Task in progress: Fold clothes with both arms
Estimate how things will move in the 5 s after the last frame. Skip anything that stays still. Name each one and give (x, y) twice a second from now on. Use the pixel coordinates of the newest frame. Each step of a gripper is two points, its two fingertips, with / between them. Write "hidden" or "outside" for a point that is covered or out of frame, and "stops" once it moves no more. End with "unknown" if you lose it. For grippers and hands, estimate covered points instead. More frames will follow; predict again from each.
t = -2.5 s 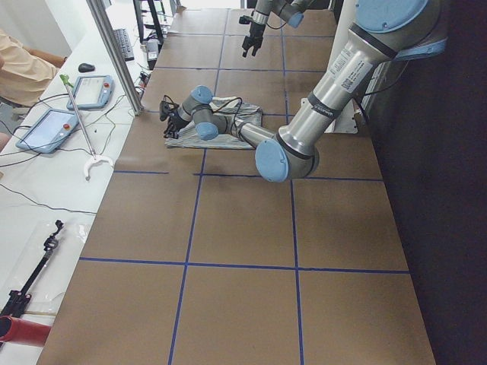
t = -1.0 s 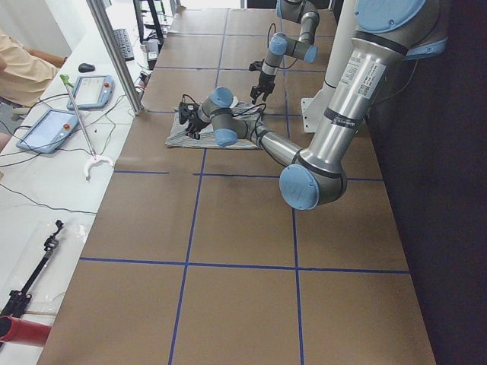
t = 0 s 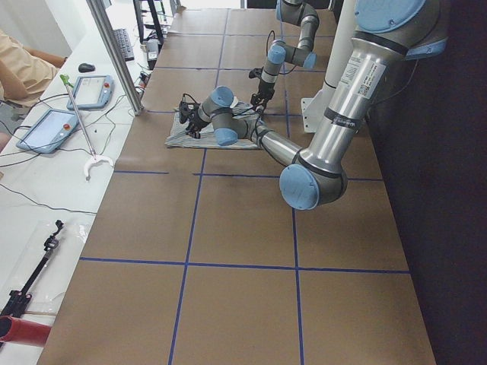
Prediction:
robot's left gripper: (188, 135)/(188, 131) (188, 134)/(188, 130) (189, 135)/(189, 130) (200, 135)/(200, 131) (249, 130)/(247, 125) (269, 139)/(266, 134) (270, 146)/(267, 140) (269, 145)/(268, 143) (270, 137)/(270, 137) (275, 114)/(275, 114) (242, 110)/(242, 110)
robot's right gripper: (255, 112)/(264, 108) (257, 112)/(263, 110) (261, 111)/(261, 111) (262, 108)/(263, 107) (265, 104)/(265, 104) (265, 104)/(265, 103) (264, 103)/(265, 103) (264, 102)/(265, 102) (266, 100)/(266, 100) (272, 83)/(273, 83) (240, 82)/(241, 82)

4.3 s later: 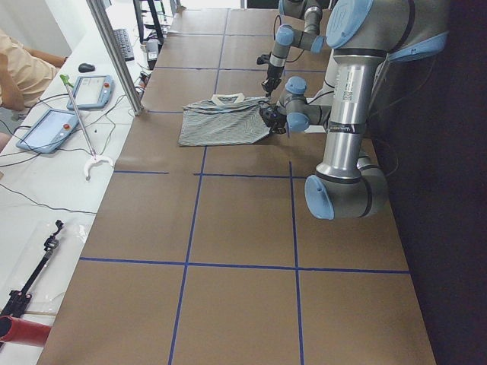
striped shirt: (225, 122) (225, 121) (224, 121) (222, 120) (215, 118) stops
robot's left gripper: (274, 124)/(274, 124) (260, 111)/(260, 111) (227, 115)/(227, 115) (206, 128)/(206, 128) (187, 139)/(186, 137) (189, 131)/(187, 125) (199, 122)/(199, 122) (194, 128)/(194, 128) (176, 130)/(176, 130) (178, 135)/(178, 134) (164, 164)/(164, 164)
robot's right gripper: (274, 92)/(274, 91) (256, 79)/(256, 79) (226, 88)/(226, 88) (207, 96)/(207, 96) (191, 97)/(193, 96) (184, 94)/(195, 91) (184, 87)/(196, 85) (185, 85)/(197, 83) (186, 84)/(198, 81) (187, 71)/(196, 67) (196, 44)/(200, 38)

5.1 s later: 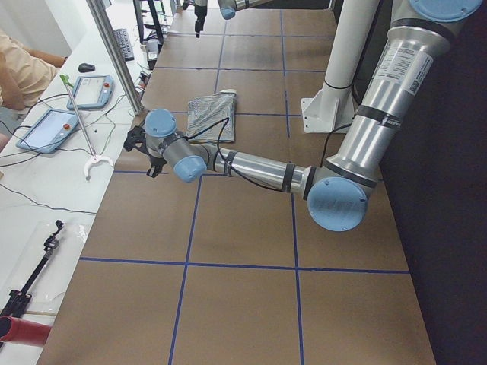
robot's left gripper: (160, 170)/(160, 170) (150, 199)/(157, 188) (174, 216)/(186, 192) (218, 237)/(224, 211) (222, 248)/(228, 222) (220, 268)/(227, 241) (217, 263)/(225, 237) (216, 262)/(224, 235) (217, 257)/(224, 230) (219, 253)/(224, 225) (218, 251)/(223, 224)
robot's right gripper: (199, 41)/(202, 35) (211, 23)/(213, 18) (228, 18)/(228, 13) (237, 8)/(236, 2) (240, 5)/outside (243, 5)/outside (242, 7)/(241, 1) (243, 8)/(242, 2) (243, 9)/(241, 4) (236, 7)/(235, 1) (233, 9)/(231, 2)

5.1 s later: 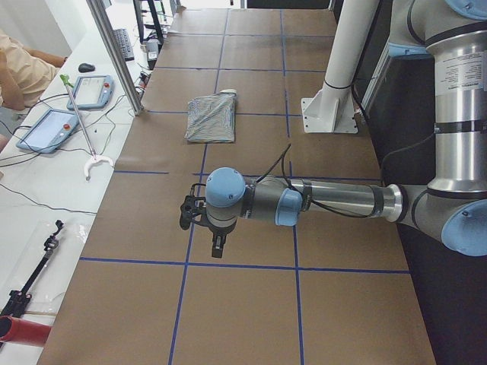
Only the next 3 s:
robot's left gripper: (218, 251)/(222, 223) (213, 252)/(219, 224) (211, 252)/(217, 225) (209, 253)/(216, 226) (218, 259)/(224, 231) (219, 265)/(224, 237) (223, 269)/(226, 241)

